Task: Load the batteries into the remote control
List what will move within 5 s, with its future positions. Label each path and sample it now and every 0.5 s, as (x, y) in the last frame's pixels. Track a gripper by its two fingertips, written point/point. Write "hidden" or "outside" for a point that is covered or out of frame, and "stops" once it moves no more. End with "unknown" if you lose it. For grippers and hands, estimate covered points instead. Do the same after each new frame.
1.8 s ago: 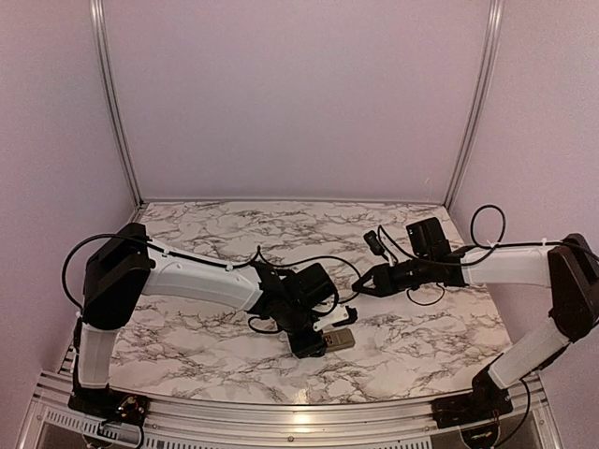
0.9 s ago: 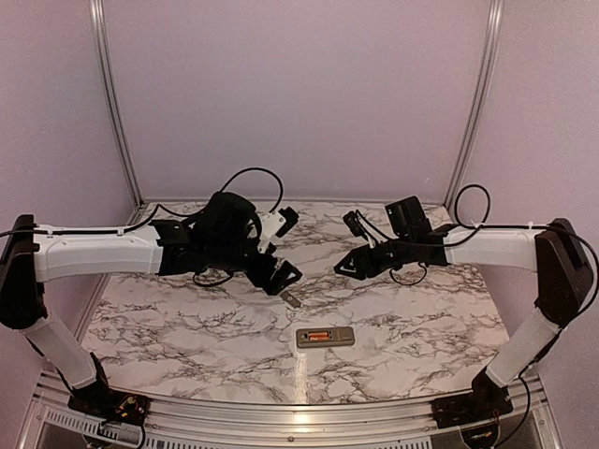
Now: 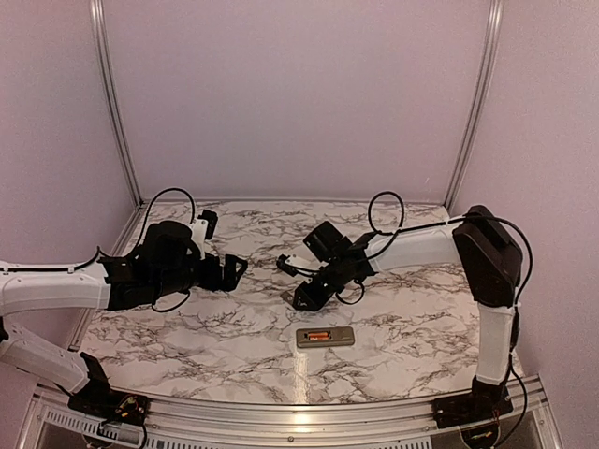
grey battery cover: (291, 299) (284, 305) (282, 308) (282, 308) (282, 308) (283, 300) (283, 282) (283, 264) (283, 257) stops
robot's left gripper: (213, 258)/(246, 265) (211, 258)/(245, 264) (209, 258)/(243, 264) (207, 258)/(241, 264) (206, 260)/(239, 266) (204, 256)/(237, 262) (212, 246)/(238, 244) (253, 261)/(267, 258) (269, 267)/(278, 265) (279, 262)/(279, 262) (279, 259)/(279, 259)
robot's right gripper: (295, 308)/(301, 302) (297, 308)/(301, 303) (298, 306)/(299, 304) (288, 298)/(294, 292) (287, 301)/(291, 298) (290, 297)/(290, 297) (301, 247)/(301, 247) (295, 246)/(295, 246) (292, 249)/(292, 249) (287, 252)/(294, 247) (299, 244)/(311, 228)

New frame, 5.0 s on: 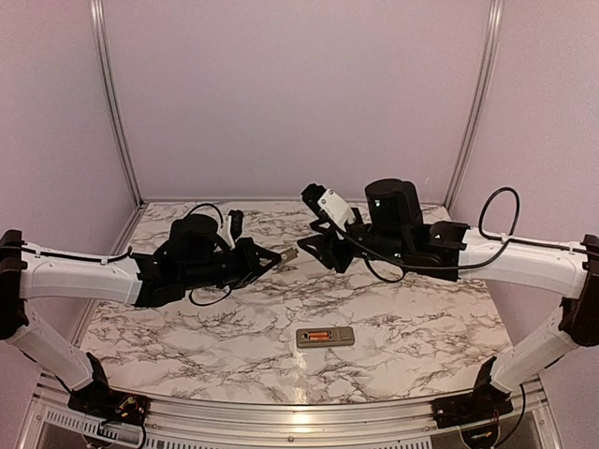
grey battery cover: (285, 257) hidden (286, 259) (287, 265) (288, 265) (291, 258) (311, 217) (320, 216) (317, 238) (316, 249) (315, 253)
robot's left gripper: (279, 259)/(279, 259) (279, 255)/(279, 255) (278, 262)/(278, 261) (278, 268)/(279, 266) (279, 271)/(282, 259) (261, 268)/(267, 230) (203, 223)/(214, 196) (235, 237)/(265, 248) (285, 254)/(308, 279) (299, 255)/(317, 278) (306, 257)/(317, 270)
robot's right gripper: (299, 244)/(311, 228) (293, 276)/(301, 256) (290, 279)/(296, 262) (288, 274)/(290, 265) (288, 267)/(288, 267) (291, 259)/(291, 259) (311, 220)/(311, 220) (318, 219)/(318, 219) (315, 242)/(316, 242) (313, 252)/(313, 252) (313, 256)/(313, 256)

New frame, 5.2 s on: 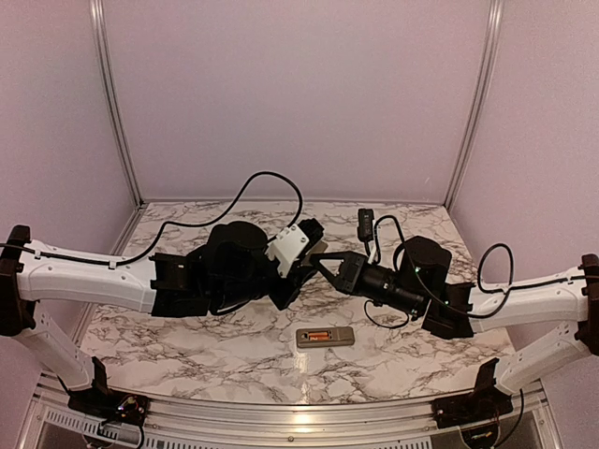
grey battery cover: (314, 254) (306, 283) (302, 311) (313, 331) (316, 334) (314, 341) (308, 361) stops
robot's left gripper: (307, 259)/(316, 269) (304, 275)/(311, 285) (292, 311)/(295, 322) (304, 330)/(305, 339) (307, 333)/(307, 342) (306, 329)/(306, 339) (299, 315)/(301, 335) (292, 337)/(293, 360) (300, 346)/(301, 368) (299, 357)/(299, 376) (302, 356)/(301, 372)
robot's right gripper: (312, 257)/(313, 257) (314, 255)/(329, 261) (338, 274)/(360, 275) (341, 310)/(356, 309) (346, 316)/(357, 316) (340, 320)/(347, 320) (340, 319)/(346, 319) (344, 323)/(349, 321) stops

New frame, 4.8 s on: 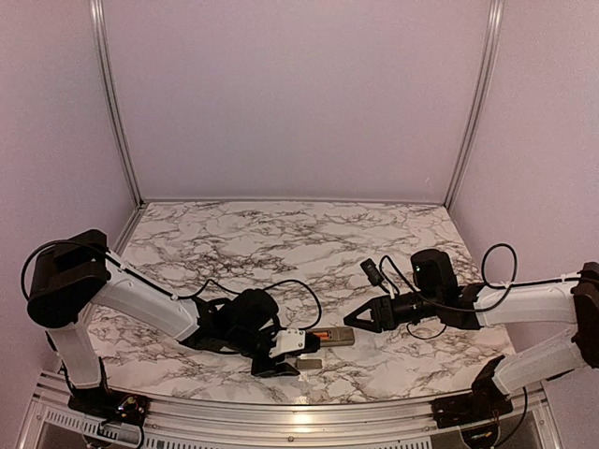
grey battery cover: (308, 364) (309, 362) (306, 343) (311, 335) (314, 333) stops
robot's left gripper: (298, 356)/(298, 374) (303, 358)/(303, 367) (310, 338)/(310, 348) (311, 329)/(311, 339) (310, 327)/(311, 337) (313, 328)/(313, 337) (313, 329)/(314, 338) (313, 331)/(314, 344) (312, 326)/(313, 345) (302, 299)/(307, 318) (304, 307)/(310, 326)
robot's right gripper: (345, 320)/(351, 318) (346, 323)/(352, 320) (344, 319)/(350, 316) (352, 309)/(358, 309) (350, 312)/(359, 312) (350, 312)/(358, 313) (351, 314)/(356, 315) (351, 317)/(353, 317) (351, 317)/(353, 317) (344, 320)/(345, 320) (340, 321)/(341, 321)

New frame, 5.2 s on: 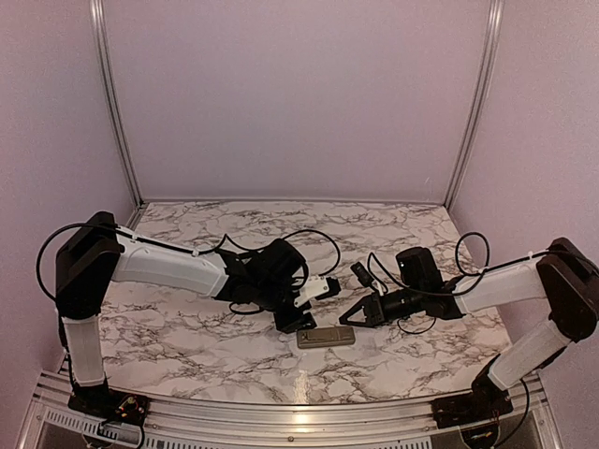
robot's left gripper: (309, 309)/(314, 327) (312, 316)/(316, 334) (292, 285)/(308, 310) (270, 287)/(303, 296) (280, 317)/(305, 319) (292, 328)/(312, 330) (294, 331)/(310, 333) (295, 333)/(307, 334) (295, 332)/(305, 333) (269, 305)/(299, 311) (289, 297)/(313, 325)
robot's right gripper: (341, 320)/(342, 320) (341, 320)/(342, 320) (333, 317)/(333, 317) (323, 325)/(323, 325) (322, 333)/(322, 333) (322, 333)/(322, 333) (322, 333)/(322, 333) (322, 333)/(322, 333) (323, 333)/(323, 333) (323, 331)/(323, 330) (343, 281)/(353, 277)

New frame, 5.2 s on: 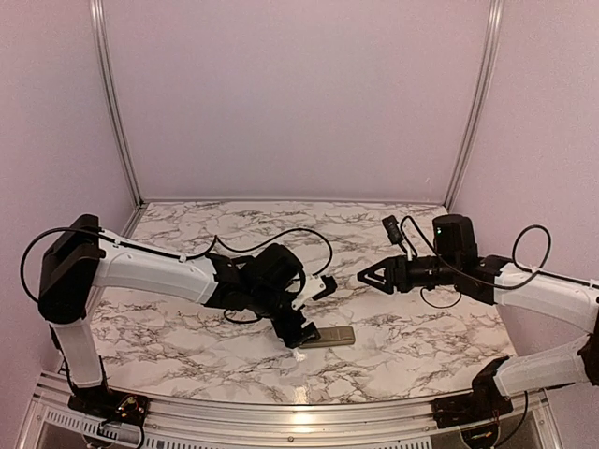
grey and white remote control: (326, 337) (326, 337) (322, 324) (325, 288) (328, 253) (326, 247) (323, 242) (315, 241) (306, 273) (302, 296) (306, 305)
grey battery cover: (318, 334) (318, 334) (316, 323) (319, 290) (322, 257) (321, 250) (318, 244) hidden hidden hidden hidden
robot's left gripper: (302, 307)/(318, 338) (311, 327)/(317, 353) (308, 334)/(312, 352) (315, 274)/(320, 292) (321, 253)/(322, 272) (321, 248)/(320, 266) (319, 248)/(320, 265) (282, 220)/(300, 243) (220, 231)/(250, 238) (214, 250)/(244, 256) (212, 251)/(240, 257)
robot's right gripper: (359, 276)/(369, 273) (369, 275)/(377, 274) (369, 275)/(376, 274) (372, 255)/(373, 245) (364, 245)/(352, 223) (339, 242)/(325, 219) (325, 231)/(320, 218) (314, 216)/(320, 213) (298, 258)/(312, 259) (283, 279)/(299, 281) (294, 287)/(312, 290)

